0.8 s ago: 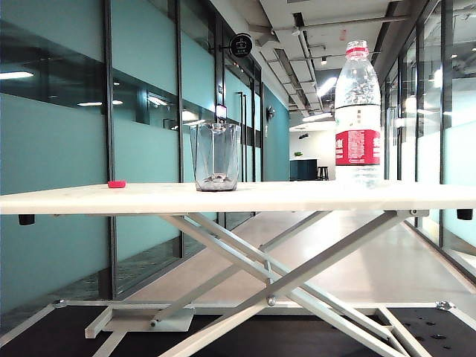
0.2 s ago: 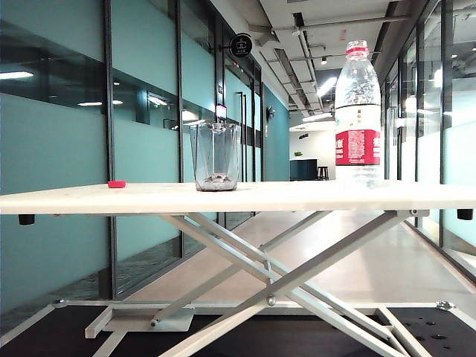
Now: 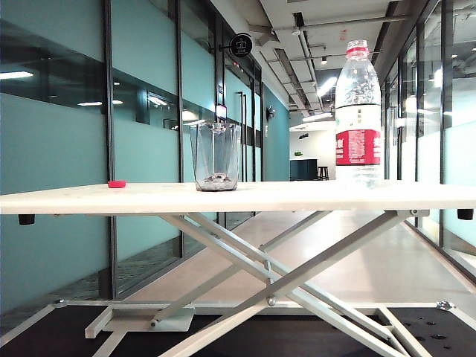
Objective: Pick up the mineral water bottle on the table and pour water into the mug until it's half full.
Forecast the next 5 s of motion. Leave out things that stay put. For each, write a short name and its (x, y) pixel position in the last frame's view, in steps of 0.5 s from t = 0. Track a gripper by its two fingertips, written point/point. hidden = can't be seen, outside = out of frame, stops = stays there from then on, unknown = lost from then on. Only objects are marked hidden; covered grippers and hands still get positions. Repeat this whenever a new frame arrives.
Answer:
clear water bottle with red label: (358, 118) (358, 118) (358, 118) (358, 118) (358, 118) (358, 118) (361, 118) (322, 116) (301, 110) (302, 114) (306, 110)
robot's right gripper: outside (470, 15)/outside (392, 76)/(440, 82) (349, 136)/(387, 140) (334, 142)/(369, 144) (337, 140)/(363, 142) (340, 140)/(360, 141) (308, 137)/(327, 130) (297, 132)/(311, 114) (313, 137)/(318, 114) (323, 127)/(321, 103)

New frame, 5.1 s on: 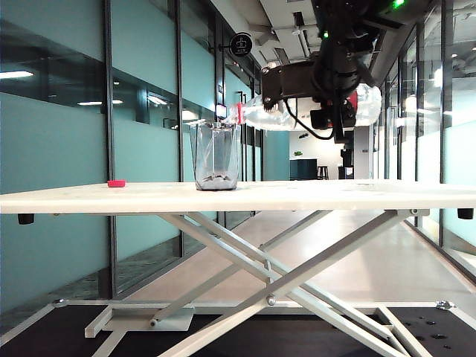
clear water bottle with red label: (307, 109) (304, 106) (304, 105) (300, 104) (307, 111) (314, 118) stops
robot's right gripper: (322, 126)/(319, 102) (320, 122)/(316, 97) (320, 122)/(317, 97) (312, 131)/(317, 107) (297, 122)/(318, 121) (288, 139)/(316, 140) (287, 119)/(323, 122) (328, 112)/(368, 115) (416, 117)/(418, 118) outside outside

